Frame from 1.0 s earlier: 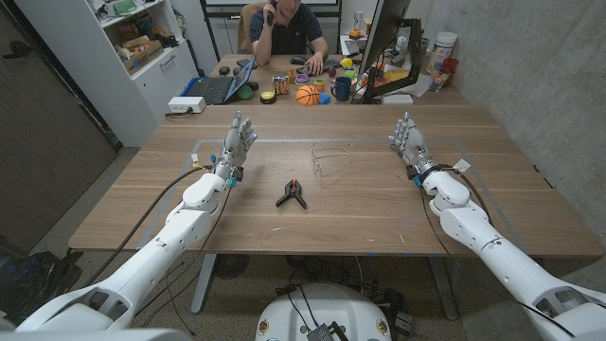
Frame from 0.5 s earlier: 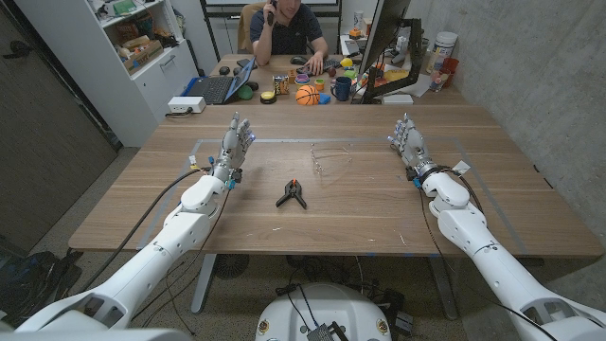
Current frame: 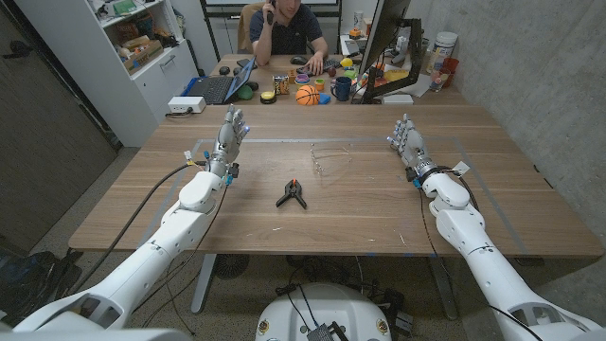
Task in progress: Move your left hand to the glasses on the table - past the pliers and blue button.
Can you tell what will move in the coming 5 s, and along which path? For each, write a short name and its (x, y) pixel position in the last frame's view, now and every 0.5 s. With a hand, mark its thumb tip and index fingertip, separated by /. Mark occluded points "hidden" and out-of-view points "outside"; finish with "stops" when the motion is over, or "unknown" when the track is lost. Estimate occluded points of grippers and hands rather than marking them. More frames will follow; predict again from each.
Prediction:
left robot hand: (241, 111)/(232, 105) (233, 94)/(227, 86) (235, 71)/(232, 61) (252, 53)/(247, 43) (276, 50)/(268, 36) (298, 65)/(293, 49) (306, 88)/(308, 67) (321, 109)/(320, 88) (325, 124)/(325, 104) (325, 139)/(328, 119) (324, 147)/(329, 127)

